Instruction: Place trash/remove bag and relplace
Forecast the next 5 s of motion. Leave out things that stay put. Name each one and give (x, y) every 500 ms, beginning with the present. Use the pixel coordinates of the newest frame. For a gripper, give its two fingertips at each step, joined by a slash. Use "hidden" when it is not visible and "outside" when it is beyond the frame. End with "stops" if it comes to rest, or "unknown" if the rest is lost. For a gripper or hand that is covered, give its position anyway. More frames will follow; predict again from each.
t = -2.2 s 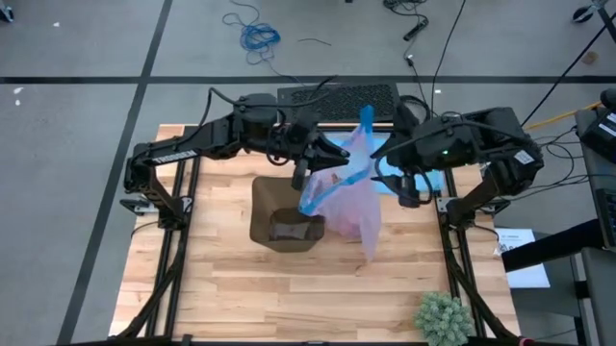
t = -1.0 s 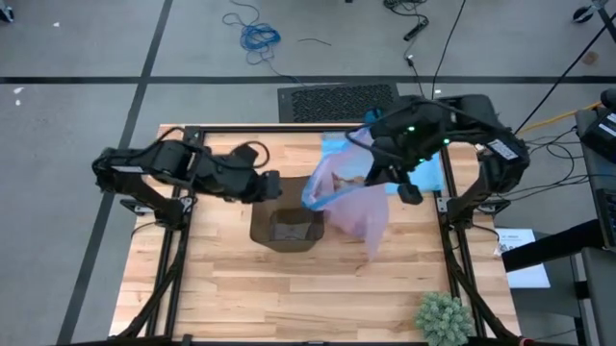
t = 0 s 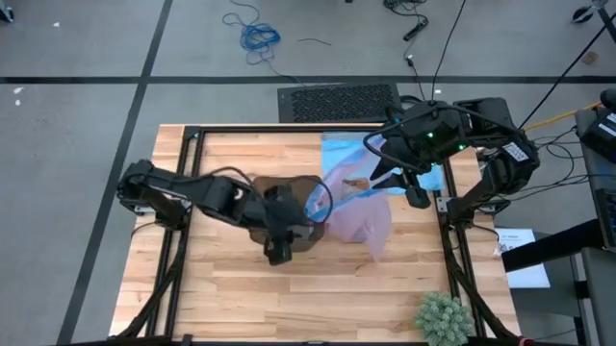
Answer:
pink trash bag with blue drawstring: (357, 197) (357, 197) (357, 197) (358, 196) (348, 205) (340, 211) (339, 211) (338, 211) (336, 212) (337, 213) (338, 207)
robot's left gripper: (300, 222)/(301, 234) (303, 209)/(304, 221) (307, 206)/(308, 217) (309, 202)/(309, 202) (302, 171)/(302, 171) (301, 159)/(301, 159) (301, 161)/(301, 161) (301, 160)/(301, 160) (284, 137)/(284, 137) (274, 126)/(274, 126) (281, 140)/(283, 146)
robot's right gripper: (372, 187)/(370, 180) (371, 187)/(369, 179) (371, 186)/(369, 179) (371, 186)/(369, 179) (361, 180)/(359, 172) (321, 186)/(319, 166) (312, 177)/(314, 156) (308, 175)/(308, 173) (317, 177)/(317, 177) (321, 178)/(321, 177) (323, 179)/(323, 167)

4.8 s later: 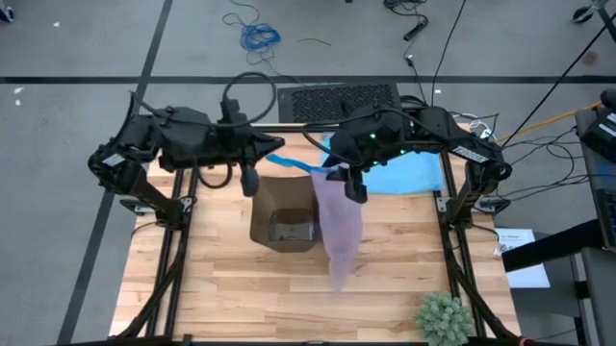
pink trash bag with blue drawstring: (337, 214) (341, 196) (344, 178) (347, 160) (345, 152) (346, 157) (343, 147) (329, 124) (296, 125) (270, 136) (256, 141)
robot's left gripper: (284, 140)/(285, 141) (281, 169)/(279, 179) (284, 141)/(283, 152) (309, 124)/(313, 134) (333, 99)/(340, 107) (336, 103)/(347, 118) (340, 93)/(351, 101) (329, 70)/(330, 70) (286, 64)/(286, 64) (252, 79)/(252, 79) (232, 70)/(232, 70)
robot's right gripper: (323, 176)/(323, 167) (324, 176)/(324, 172) (339, 151)/(339, 151) (353, 102)/(353, 102) (351, 101)/(351, 101) (351, 101)/(351, 101) (349, 101)/(349, 101) (353, 94)/(353, 91) (358, 93)/(361, 84) stops

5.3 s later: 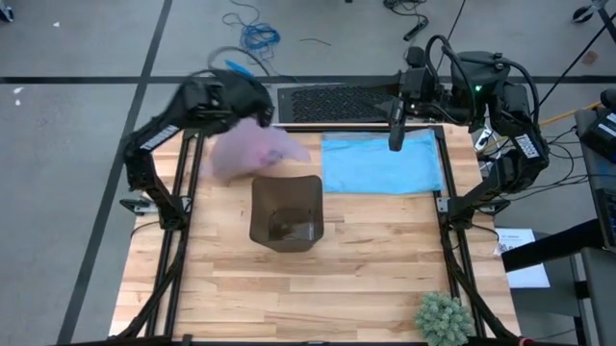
pink trash bag with blue drawstring: (251, 145) (256, 157) (257, 157) (259, 157) stops
robot's left gripper: (243, 95)/(243, 95) (254, 124)/(261, 128) (253, 105)/(266, 110) (266, 102)/(278, 109) (284, 115)/(285, 115) (267, 127)/(267, 127) (276, 142)/(276, 142) (257, 138)/(257, 138) (257, 163)/(257, 163) (256, 161)/(256, 161) (267, 132)/(267, 132)
robot's right gripper: (358, 97)/(361, 89) (358, 98)/(361, 89) (356, 103)/(362, 83) (356, 104)/(363, 82) (357, 102)/(362, 85) (370, 94)/(370, 92) stops

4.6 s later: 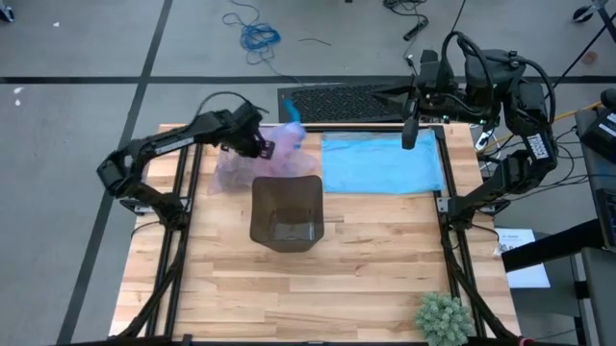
brown plastic bin: (287, 213) (287, 213) (287, 213) (287, 213) (287, 213) (287, 213) (291, 213) (296, 213) (296, 213) (314, 219) (319, 220)
robot's left gripper: (260, 154)/(260, 154) (270, 136)/(270, 136) (271, 152)/(271, 152) (269, 136)/(269, 136) (256, 119)/(256, 119) (234, 170)/(234, 170) (287, 185)/(287, 185) (280, 167)/(280, 167) (250, 184)/(250, 184) (284, 193)/(284, 193) (285, 189)/(285, 189)
robot's right gripper: (372, 93)/(372, 93) (372, 91)/(372, 91) (372, 90)/(372, 90) (371, 90)/(371, 89) (370, 104)/(373, 97) (378, 119)/(379, 114) (390, 110)/(390, 109) (375, 122)/(376, 120) (372, 122)/(373, 120) (371, 122)/(372, 120) (378, 136)/(381, 130)

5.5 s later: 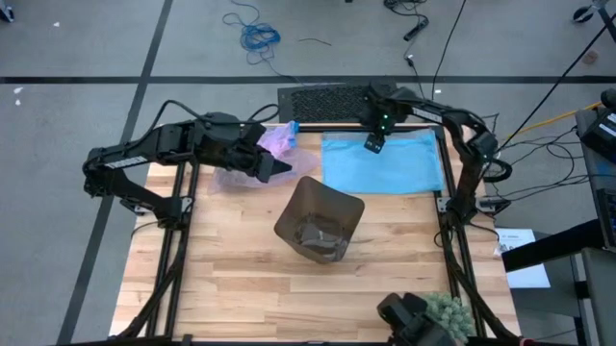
blue trash bag: (381, 163) (381, 163) (381, 163) (382, 162) (382, 156) (383, 141) (370, 134) (351, 140) (344, 166) (342, 177) (344, 180)
robot's left gripper: (291, 167)/(291, 167) (288, 166)/(288, 166) (281, 161)/(281, 161) (279, 160)/(279, 160) (279, 156)/(279, 156) (281, 121)/(281, 121) (272, 80)/(273, 80) (300, 108)/(300, 104) (312, 151)/(314, 144) (318, 173)/(322, 166) (324, 162)/(324, 162)
robot's right gripper: (373, 144)/(377, 135) (366, 135)/(370, 127) (360, 140)/(364, 133) (362, 140)/(366, 135) (364, 131)/(364, 131) (368, 109)/(368, 109) (375, 93)/(375, 93) (360, 128)/(360, 128) (356, 149)/(356, 149) stops

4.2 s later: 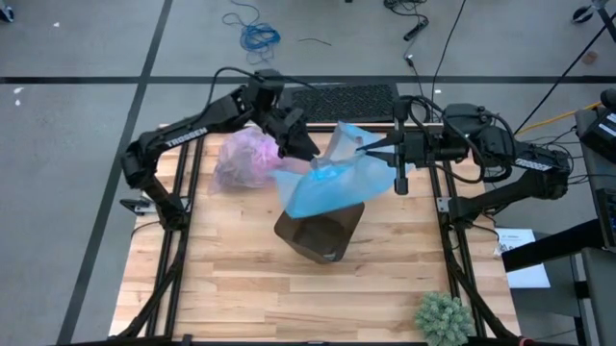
blue trash bag: (341, 176) (343, 179) (345, 181) (345, 182) (345, 183) (348, 185) (351, 186) stops
robot's left gripper: (314, 161)/(318, 154) (321, 175)/(323, 173) (321, 149)/(321, 149) (309, 156)/(311, 151) (306, 181)/(311, 174) (313, 177)/(318, 171) (332, 165)/(333, 163) (335, 132)/(335, 131) (312, 155)/(314, 153) (317, 174)/(323, 168) (330, 176)/(330, 175)

